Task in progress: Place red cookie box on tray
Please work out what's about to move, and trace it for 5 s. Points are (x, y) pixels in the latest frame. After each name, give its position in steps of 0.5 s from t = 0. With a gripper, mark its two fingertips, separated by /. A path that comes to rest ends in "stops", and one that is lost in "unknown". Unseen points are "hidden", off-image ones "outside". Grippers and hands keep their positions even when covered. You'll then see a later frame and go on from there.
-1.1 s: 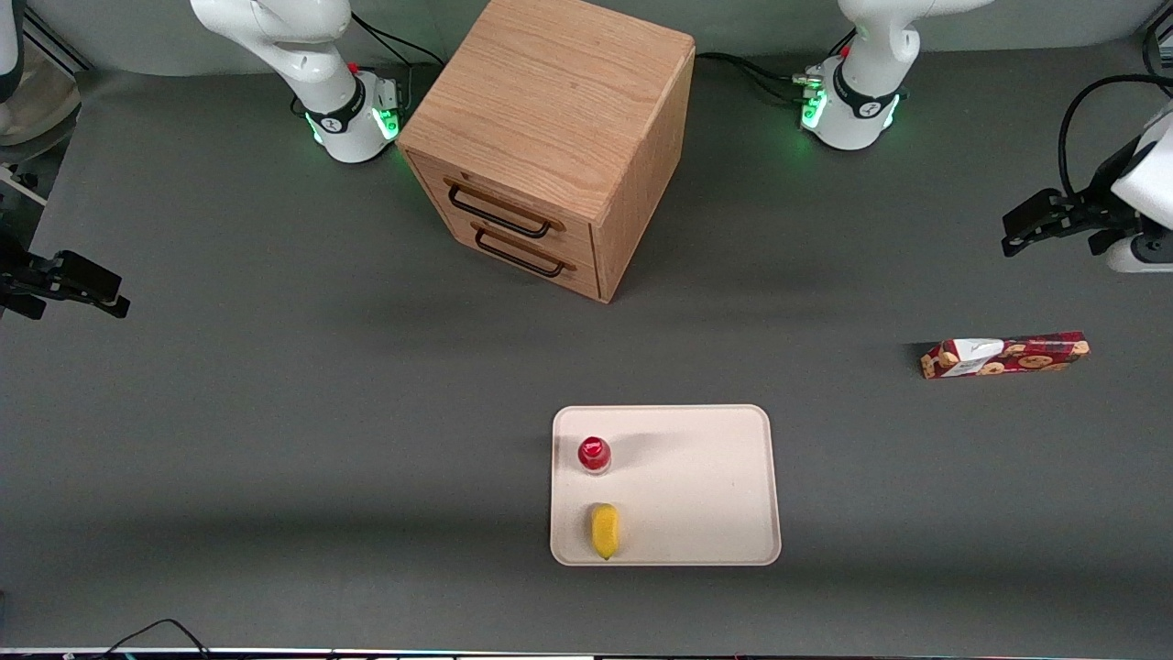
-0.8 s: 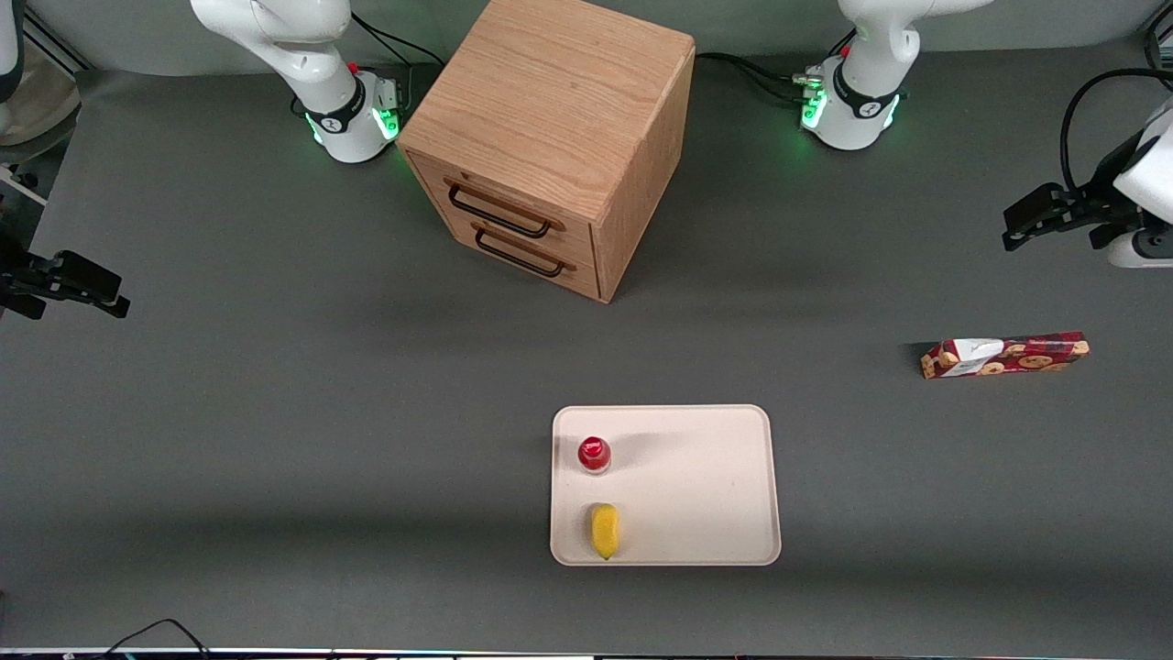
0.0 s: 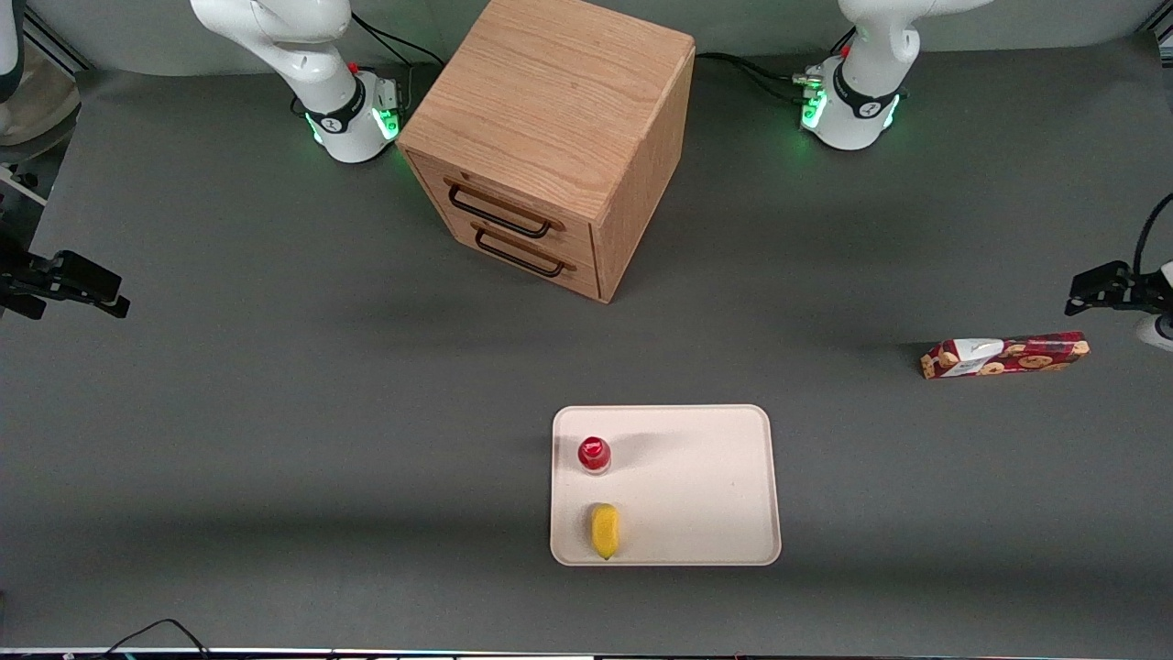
red cookie box: (1004, 356) (1004, 356) (1004, 356) (1004, 356) (1004, 356) (1002, 364) (999, 376) (976, 390) (900, 408) (793, 450) (756, 463)
gripper: (1071, 310)/(1145, 336) (1106, 300)/(1149, 354) (1068, 320)/(1093, 372) (1025, 320)/(1047, 369) (1001, 329)/(1020, 370) (1006, 350)/(1008, 354) (1008, 362)/(1009, 364) (992, 377)/(995, 378) (891, 401)/(894, 401) (783, 442)/(786, 442) (747, 458)/(749, 458)

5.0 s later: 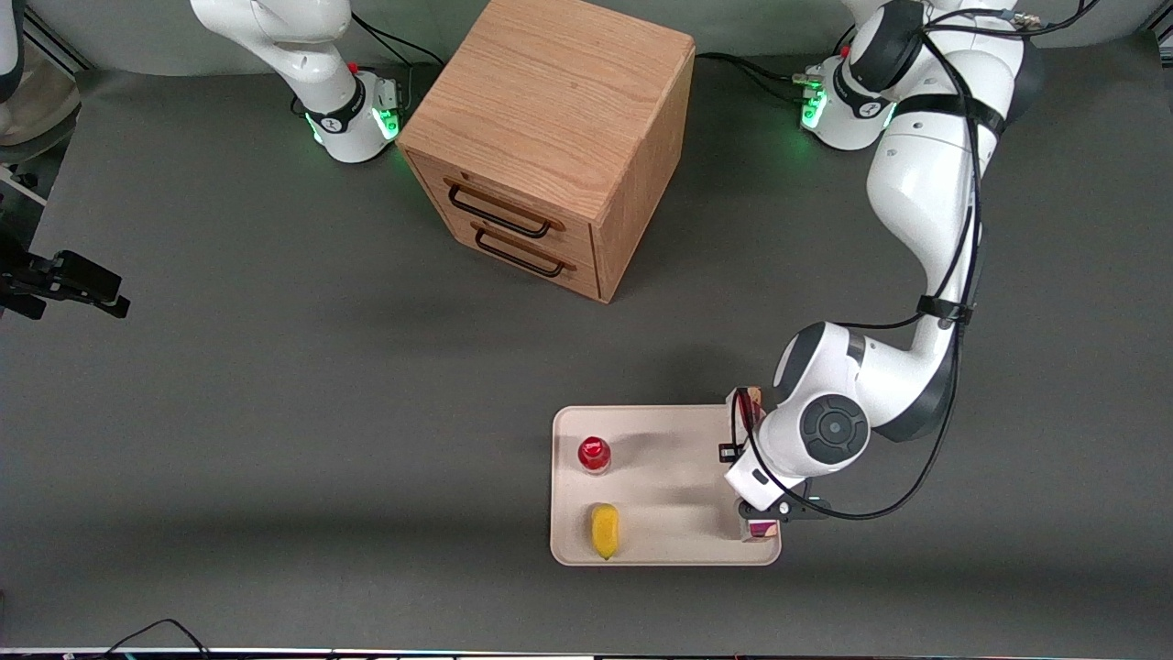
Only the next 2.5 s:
gripper: (746, 458)/(748, 458) (739, 465)/(751, 465) (759, 466)/(815, 464) (869, 435)/(939, 440) (979, 382)/(1058, 385) (1018, 319)/(1098, 321)

